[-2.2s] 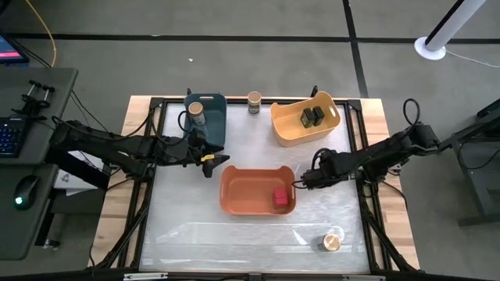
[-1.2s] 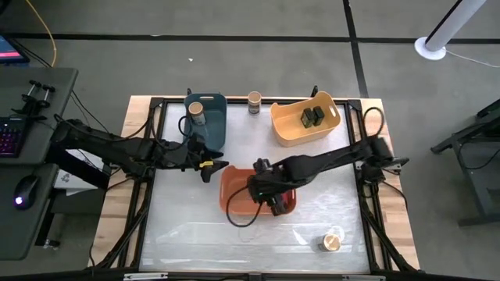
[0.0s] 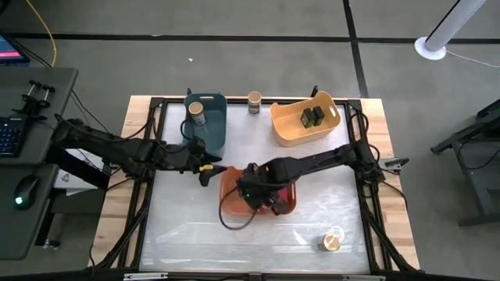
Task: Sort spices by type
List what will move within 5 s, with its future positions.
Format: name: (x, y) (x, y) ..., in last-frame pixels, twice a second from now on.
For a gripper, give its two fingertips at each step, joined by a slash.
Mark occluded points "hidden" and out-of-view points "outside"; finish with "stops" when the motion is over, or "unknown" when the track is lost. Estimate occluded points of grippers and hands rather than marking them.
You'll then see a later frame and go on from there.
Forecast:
robot's left gripper: (222, 159)/(227, 167) (222, 176)/(226, 185) (223, 175)/(228, 184) (221, 172)/(226, 181) (220, 170)/(226, 180) (208, 138)/(213, 147) (218, 134)/(221, 145) (226, 136)/(227, 145) stops
robot's right gripper: (263, 198)/(256, 190) (242, 202)/(242, 202) (249, 200)/(249, 200) (256, 194)/(256, 194) (253, 193)/(253, 193) (264, 163)/(264, 163) (287, 200)/(287, 199) (308, 239)/(321, 228) (325, 254)/(341, 240) stops

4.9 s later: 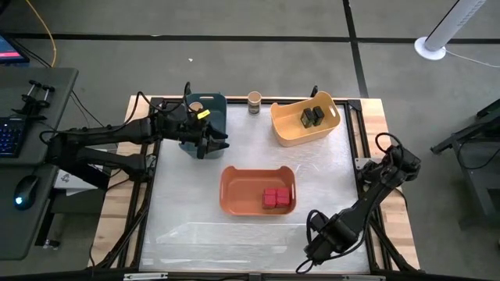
spice jar with tan lid: hidden hidden hidden (224, 114) (220, 114) (219, 113) (217, 116) (217, 115) (214, 118) (202, 137) (203, 131)
robot's left gripper: (228, 137)/(229, 145) (227, 129)/(226, 137) (201, 116)/(196, 127) (185, 114)/(188, 124) (187, 113)/(195, 123) (200, 108)/(208, 118) (205, 106)/(209, 110) (209, 112)/(209, 112) (210, 116)/(210, 116) (212, 117)/(212, 117) (202, 130)/(203, 130)
robot's right gripper: (326, 251)/(341, 239) (330, 249)/(341, 238) (275, 190)/(284, 178) (231, 126)/(240, 117) (220, 119)/(229, 112) (222, 119)/(228, 109) (220, 121)/(227, 112) (220, 119)/(227, 109) (219, 119)/(226, 109) (218, 118)/(225, 107) (231, 112)/(239, 102)

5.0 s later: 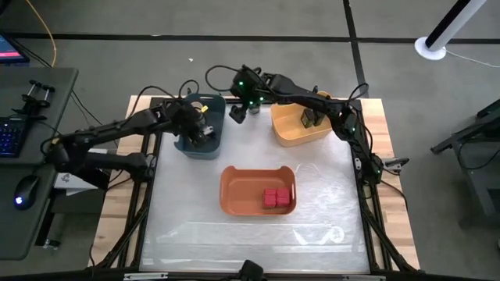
spice jar with tan lid: (203, 131) (203, 130) (201, 130) hidden hidden hidden (205, 114) (203, 111) (203, 108) (204, 104) hidden
robot's left gripper: (202, 130)/(203, 130) (198, 130)/(206, 139) (190, 129)/(199, 139) (190, 132)/(199, 143) (188, 129)/(194, 138) (192, 109)/(197, 119) (198, 109)/(203, 119) (197, 103)/(202, 114) (202, 97)/(208, 108) (198, 96)/(206, 106) (207, 104)/(213, 113)
robot's right gripper: (231, 112)/(239, 102) (239, 119)/(247, 108) (239, 119)/(246, 108) (239, 119)/(246, 108) (237, 117)/(245, 107) (216, 100)/(222, 94) (212, 103)/(212, 103) (211, 100)/(211, 100) (212, 101)/(212, 101) (222, 92)/(222, 92) (230, 91)/(230, 91)

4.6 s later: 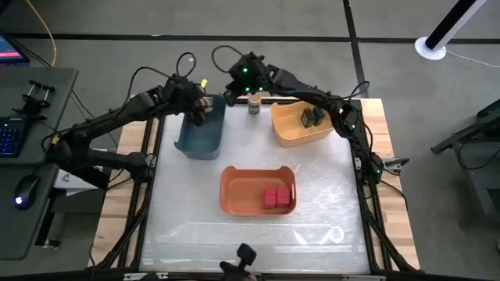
spice jar with tan lid: (204, 104) hidden (211, 112) stops
spice jar with tan lid: (254, 102) (254, 102) (254, 102) (254, 102) (254, 102) (254, 102) (244, 119) (241, 129) stops
robot's left gripper: (198, 96)/(206, 105) (208, 105)/(214, 114) (208, 103)/(215, 112) (208, 96)/(217, 108) (203, 89)/(213, 99) (197, 99)/(206, 105) (199, 97)/(207, 104) (199, 97)/(208, 105) (224, 109)/(227, 124) (244, 120)/(244, 134) (242, 119)/(242, 133)
robot's right gripper: (226, 88)/(226, 88) (229, 92)/(229, 92) (229, 94)/(229, 94) (232, 93)/(232, 93) (253, 90)/(253, 90) (254, 99)/(254, 99) (244, 117)/(244, 117) (238, 126)/(238, 126) (262, 94)/(262, 94) (269, 93)/(269, 93) (270, 94)/(270, 94)

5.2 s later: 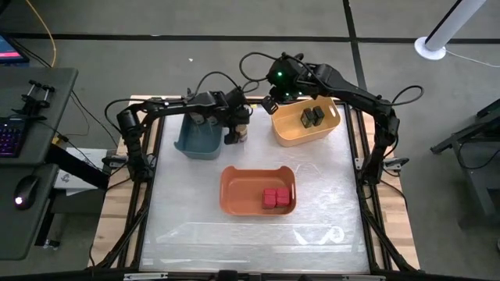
spice jar with tan lid: (241, 131) (240, 125) (216, 115) (201, 114) (202, 119) stops
robot's left gripper: (241, 123)/(241, 138) (243, 125)/(243, 135) (219, 96)/(223, 109) (192, 113)/(199, 122) (196, 113)/(204, 121) (199, 112)/(208, 121) (199, 109)/(208, 118) (200, 108)/(210, 117) (200, 95)/(210, 105) (209, 127)/(209, 127) (207, 124)/(207, 124)
robot's right gripper: (270, 94)/(270, 94) (269, 93)/(269, 93) (274, 85)/(274, 85) (274, 86)/(274, 86) (274, 86)/(274, 86) (273, 87)/(273, 87) (273, 86)/(273, 86) (272, 87)/(272, 87) (272, 87)/(272, 87) (272, 97)/(272, 97) (286, 128)/(286, 128)

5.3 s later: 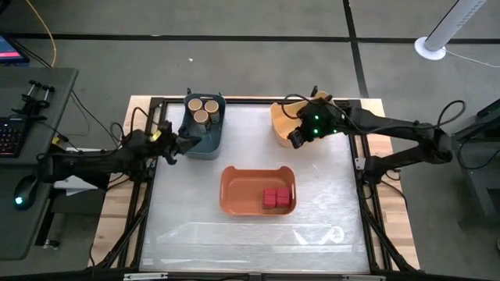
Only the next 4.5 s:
robot's left gripper: (202, 138)/(202, 138) (200, 146)/(200, 146) (201, 150)/(201, 150) (201, 150)/(201, 150) (195, 148)/(195, 148) (187, 147)/(187, 147) (196, 154)/(196, 154) stops
robot's right gripper: (287, 137)/(287, 137) (291, 149)/(291, 149) (308, 170)/(308, 170) (305, 164)/(305, 164) (304, 167)/(304, 167) (304, 169)/(304, 169) (304, 170)/(304, 170) (305, 172)/(305, 172) (305, 160)/(305, 160) (311, 141)/(311, 141)

